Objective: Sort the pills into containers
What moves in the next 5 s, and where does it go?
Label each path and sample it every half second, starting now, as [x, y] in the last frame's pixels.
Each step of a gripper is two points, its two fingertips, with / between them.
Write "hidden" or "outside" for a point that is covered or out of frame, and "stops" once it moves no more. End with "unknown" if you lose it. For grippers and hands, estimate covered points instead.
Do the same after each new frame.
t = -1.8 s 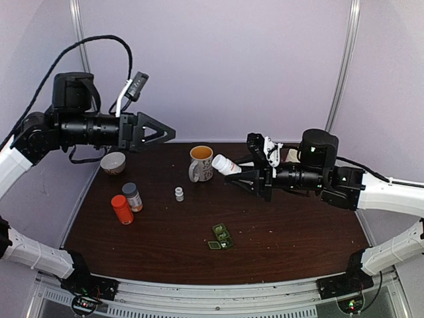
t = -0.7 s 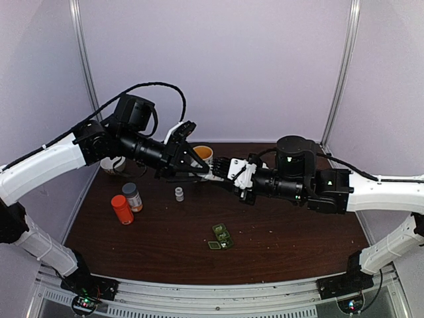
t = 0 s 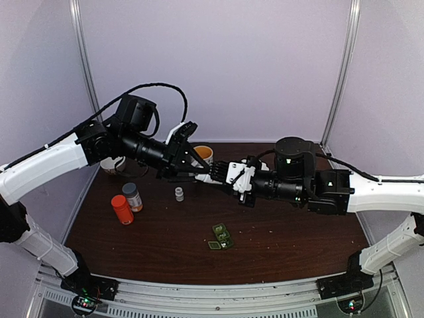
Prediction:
white pill bottle with orange label: [209, 176] [209, 176] [208, 176] [206, 175] [205, 174] [206, 174] [204, 173] [199, 173] [167, 196] [156, 214] [152, 215]
robot's left gripper: [203, 177]/[209, 170] [202, 176]/[209, 169] [203, 175]/[206, 171] [198, 171]/[201, 169] [195, 171]/[197, 175] [198, 163]/[203, 171] [206, 172]/[208, 176] [196, 170]/[200, 174] [162, 196]/[169, 199] [152, 212]/[159, 216] [145, 211]/[159, 217]
robot's right gripper: [211, 182]/[214, 170] [212, 182]/[214, 170] [212, 183]/[214, 171] [207, 181]/[209, 170] [205, 181]/[204, 172] [209, 181]/[208, 173] [209, 181]/[208, 172] [212, 188]/[213, 168] [220, 184]/[227, 164] [227, 193]/[246, 179] [236, 208]/[257, 199]

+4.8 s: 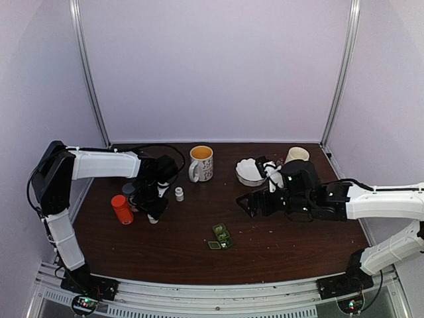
robot's left gripper: [148, 214]/[157, 218] [145, 195]/[161, 201] [168, 180]/[191, 192] [178, 194]/[197, 200] [193, 210]/[209, 215] [208, 222]/[219, 225] [210, 228]/[219, 231] [212, 232]/[219, 233] [211, 233]/[219, 233] [205, 235]/[215, 233] [200, 225]/[213, 222]
robot's right gripper: [237, 201]/[259, 192] [232, 219]/[250, 212] [228, 224]/[238, 222] [223, 232]/[231, 230] [219, 239]/[227, 238] [221, 239]/[228, 238] [223, 237]/[229, 236] [219, 241]/[233, 238] [206, 247]/[229, 238] [215, 246]/[237, 236] [208, 246]/[231, 233]

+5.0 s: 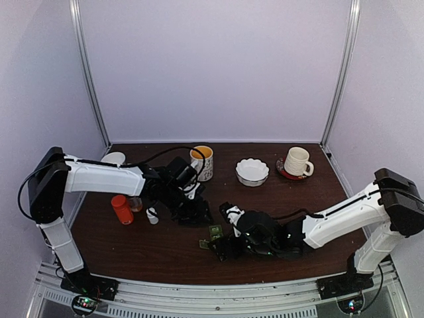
robot's left gripper: [200, 225]/[213, 222] [196, 223]/[207, 221] [204, 223]/[215, 222] [202, 231]/[212, 231] [201, 232]/[212, 232] [200, 228]/[211, 230] [209, 213]/[212, 214] [220, 225]/[220, 225] [223, 233]/[223, 233] stops
robot's right gripper: [208, 246]/[231, 233] [199, 251]/[222, 234] [201, 253]/[223, 235] [200, 251]/[223, 234] [202, 249]/[223, 233] [204, 249]/[225, 233] [218, 252]/[239, 234] [209, 249]/[230, 231] [199, 249]/[222, 231] [197, 248]/[220, 230] [207, 242]/[223, 231]

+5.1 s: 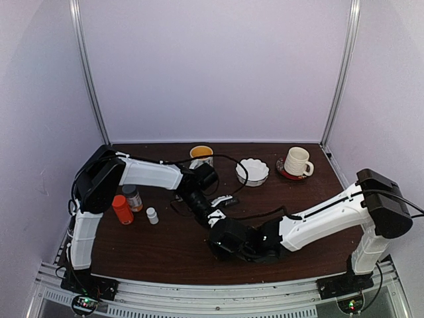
robot's left gripper: [224, 236]/[224, 236] [222, 239]/[222, 239] [224, 227]/[224, 227] [207, 221]/[207, 221] [206, 229]/[206, 229] [207, 235]/[207, 235] [205, 237]/[205, 237] [206, 238]/[206, 238] [207, 239]/[207, 239] [208, 239]/[208, 239] [215, 240]/[215, 240]
robot's right gripper: [209, 241]/[223, 232] [216, 239]/[224, 234] [211, 239]/[220, 232] [214, 239]/[222, 233] [215, 238]/[222, 233] [215, 237]/[222, 232] [215, 237]/[222, 232] [218, 236]/[223, 233] [216, 235]/[221, 232] [218, 233]/[219, 232] [218, 232]/[218, 232]

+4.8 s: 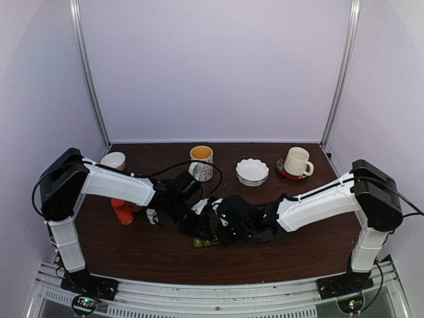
robot's left gripper: [212, 239]/[212, 239] [216, 240]/[216, 240] [216, 231]/[216, 231] [201, 224]/[201, 224] [201, 234]/[201, 234] [203, 235]/[203, 235] [204, 240]/[204, 240] [201, 239]/[201, 239] stops
robot's right gripper: [218, 232]/[218, 232] [222, 234]/[222, 234] [225, 232]/[226, 231] [220, 233]/[221, 233] [213, 237]/[213, 237] [209, 237]/[209, 237] [211, 238]/[211, 238] [210, 237]/[210, 237] [213, 230]/[213, 230] [214, 235]/[214, 235] [220, 226]/[220, 226]

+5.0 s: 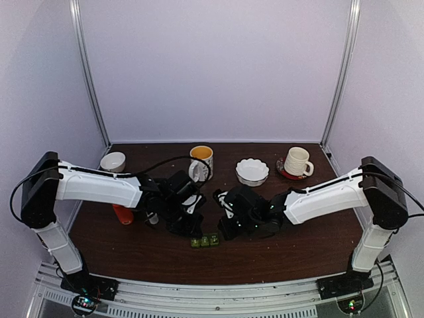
green pill organizer: [205, 241] [205, 242] [206, 242] [210, 237] [211, 238] [209, 238] [209, 238] [202, 233] [194, 227] [192, 224] [191, 223]
robot's left gripper: [201, 236]/[201, 236] [199, 255]/[199, 255] [197, 250]/[197, 250] [208, 228]/[208, 228] [203, 216]/[203, 216] [168, 196]/[168, 196] [125, 198]/[125, 198] [97, 213]/[115, 211] [101, 224]/[117, 220] [112, 226]/[124, 223] [118, 222]/[129, 219]
robot's right gripper: [220, 226]/[220, 226] [210, 227]/[210, 227] [214, 239]/[214, 239] [217, 245]/[217, 245] [219, 244]/[219, 244] [198, 234]/[198, 234] [206, 236]/[207, 236] [218, 252]/[225, 245] [199, 240]/[208, 233] [197, 226]/[207, 218] [200, 215]/[211, 207]

